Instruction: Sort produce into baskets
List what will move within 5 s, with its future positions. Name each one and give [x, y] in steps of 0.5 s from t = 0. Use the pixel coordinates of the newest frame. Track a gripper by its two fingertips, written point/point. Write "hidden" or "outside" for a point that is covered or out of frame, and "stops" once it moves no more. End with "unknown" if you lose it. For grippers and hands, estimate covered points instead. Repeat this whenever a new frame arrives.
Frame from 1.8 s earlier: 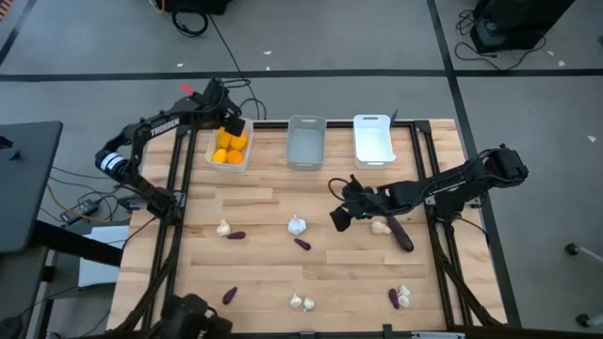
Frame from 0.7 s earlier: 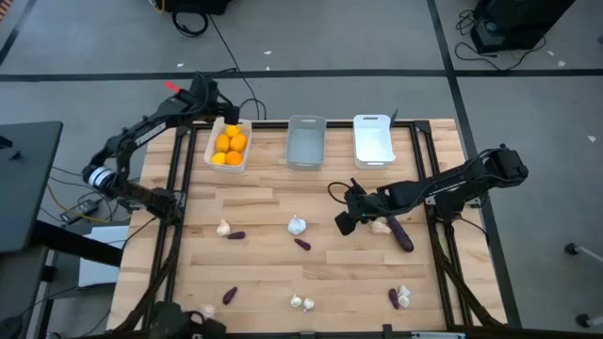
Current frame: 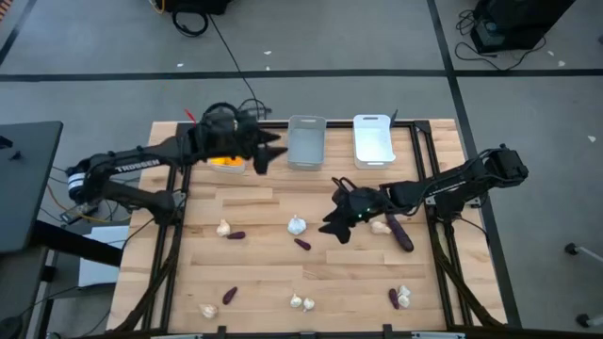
large purple eggplant: [400, 234] [400, 234] [400, 234] [400, 234] [400, 234] [399, 234] [381, 210] [354, 170] [327, 130] [318, 136] [307, 141]
robot's left gripper: [281, 136]/[287, 148] [284, 179]/[289, 192] [283, 202]/[287, 214] [296, 214]/[300, 226] [300, 217]/[303, 229] [301, 211]/[305, 222] [290, 210]/[295, 218] [283, 209]/[287, 217] [289, 195]/[294, 201] [292, 187]/[298, 190] [301, 178]/[304, 183]
robot's right gripper: [319, 230]/[323, 221] [322, 243]/[326, 235] [351, 242]/[359, 234] [385, 233]/[395, 225] [399, 238]/[408, 231] [398, 240]/[405, 235] [371, 221]/[378, 217] [328, 176]/[335, 174] [323, 141]/[329, 139] [312, 144]/[317, 144] [310, 140]/[318, 140]

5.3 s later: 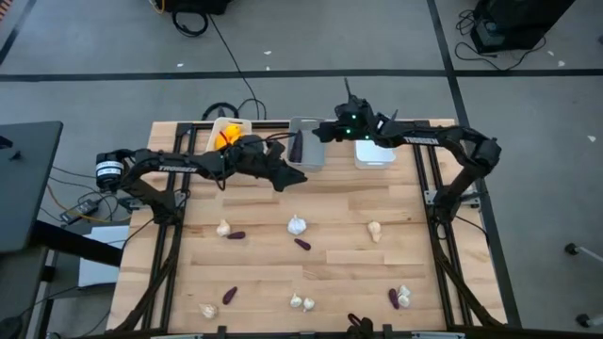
small purple eggplant: [236, 235] hidden hidden hidden hidden hidden hidden hidden [312, 145] stops
robot's left gripper: [305, 174]/[307, 179] [280, 183]/[284, 189] [244, 220]/[247, 228] [239, 228]/[241, 237] [242, 228]/[243, 233] [272, 198]/[273, 201] [293, 144]/[295, 146] [306, 135]/[313, 140] [316, 151]/[317, 160] [316, 220]/[308, 231] [315, 236]/[308, 247]
robot's right gripper: [312, 132]/[319, 131] [316, 141]/[321, 139] [314, 151]/[320, 148] [311, 155]/[318, 152] [308, 167]/[315, 162] [331, 201]/[339, 194] [339, 211]/[349, 206] [352, 217]/[363, 213] [353, 220]/[362, 212] [353, 218]/[362, 209] [362, 226]/[370, 218]

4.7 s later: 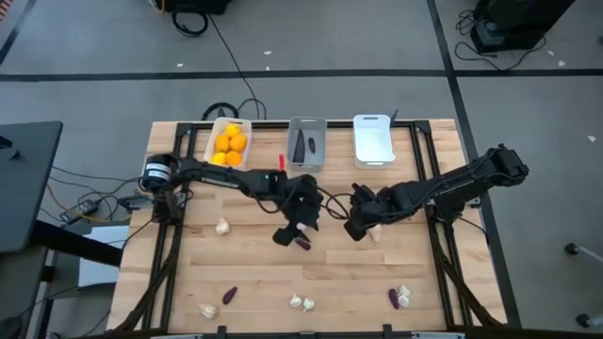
small slender purple eggplant: [302, 244] [302, 244] [302, 244] hidden hidden hidden hidden hidden [305, 136] stops
robot's left gripper: [317, 229]/[309, 240] [312, 237]/[305, 249] [309, 236]/[303, 248] [307, 245]/[305, 249] [324, 217]/[324, 219] [308, 150]/[309, 152] [301, 132]/[305, 140] [296, 145]/[300, 154] [316, 171]/[320, 182] [308, 201]/[313, 212] [313, 211]/[318, 223]
robot's right gripper: [355, 221]/[364, 213] [362, 228]/[371, 220] [363, 232]/[373, 225] [364, 236]/[374, 228] [369, 240]/[379, 233] [387, 259]/[399, 254] [388, 272]/[400, 269] [389, 296]/[399, 290] [390, 295]/[398, 286] [396, 296]/[400, 287] [399, 305]/[398, 292]

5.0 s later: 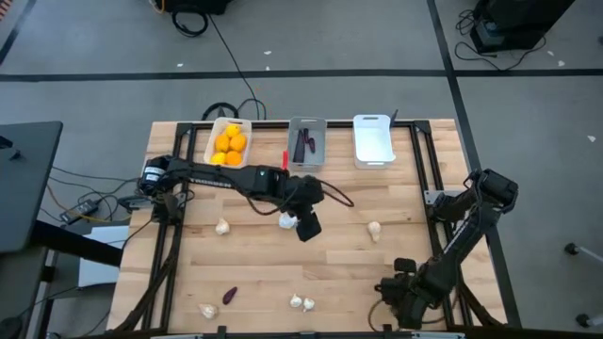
small purple eggplant: hidden hidden hidden hidden hidden hidden hidden hidden [319, 204] [314, 173] [305, 140]
robot's left gripper: [312, 210]/[317, 222] [302, 223]/[306, 237] [299, 235]/[303, 249] [313, 241]/[315, 256] [325, 245]/[324, 261] [314, 236]/[316, 251] [319, 238]/[319, 253] [320, 237]/[320, 245] [320, 228]/[320, 229] [313, 171]/[313, 172] [301, 137]/[301, 137]
robot's right gripper: [398, 305]/[397, 292] [400, 307]/[395, 293] [401, 303]/[396, 291] [372, 285]/[372, 283] [337, 264]/[338, 263] [331, 248]/[331, 246] [328, 242]/[329, 241] [326, 238]/[326, 236] [325, 228]/[326, 226] [330, 206]/[337, 198] [330, 190]/[339, 183]

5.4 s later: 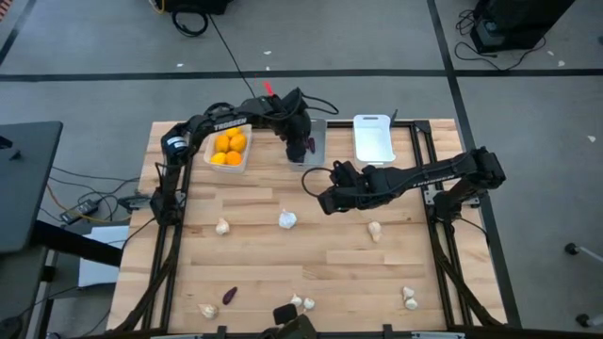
small purple eggplant: [307, 145] [314, 156] [314, 156] [314, 156] [314, 156] [314, 156] [314, 156] [314, 156] [314, 156] [314, 156] hidden
small plump purple eggplant: [229, 296] [229, 296] [229, 296] [229, 296] [229, 296] hidden hidden hidden [303, 191] [311, 199] [316, 203]
robot's left gripper: [301, 141]/[302, 145] [299, 135]/[301, 142] [286, 170]/[288, 178] [259, 246]/[263, 254] [233, 284]/[239, 291] [226, 292]/[232, 301] [242, 278]/[243, 279] [278, 211]/[279, 213] [293, 157]/[296, 162] [296, 142]/[299, 149] [309, 186]/[306, 194]
robot's right gripper: [333, 188]/[343, 182] [328, 201]/[335, 193] [331, 211]/[337, 202] [328, 228]/[333, 218] [326, 239]/[331, 229] [326, 240]/[330, 230] [330, 247]/[333, 238] [337, 227]/[343, 219] [330, 206]/[338, 201] [334, 207]/[342, 202] [353, 229]/[357, 222]

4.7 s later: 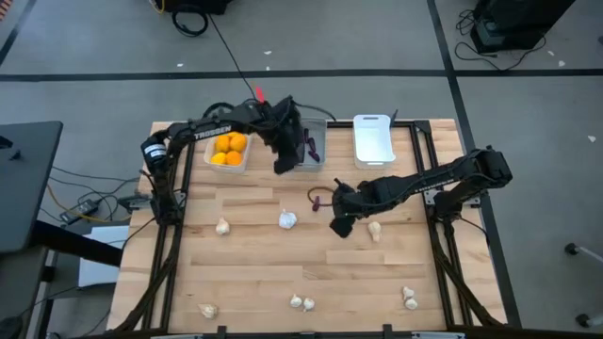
small plump purple eggplant: [316, 203] [316, 203] hidden hidden hidden hidden hidden [315, 156] stops
robot's left gripper: [297, 157]/[298, 164] [319, 185]/[318, 194] [318, 195]/[321, 202] [316, 202]/[320, 207] [317, 205]/[317, 206] [319, 168]/[319, 169] [308, 140]/[311, 145] [289, 156]/[292, 163] [254, 185]/[257, 193] [224, 212]/[228, 220] [223, 223]/[225, 231]
robot's right gripper: [340, 217]/[345, 209] [360, 237]/[364, 230] [370, 251]/[377, 245] [375, 255]/[381, 248] [372, 250]/[378, 243] [370, 246]/[376, 241] [367, 240]/[375, 235] [364, 230]/[371, 225] [344, 225]/[350, 219] [333, 209]/[339, 202] [329, 212]/[335, 204]

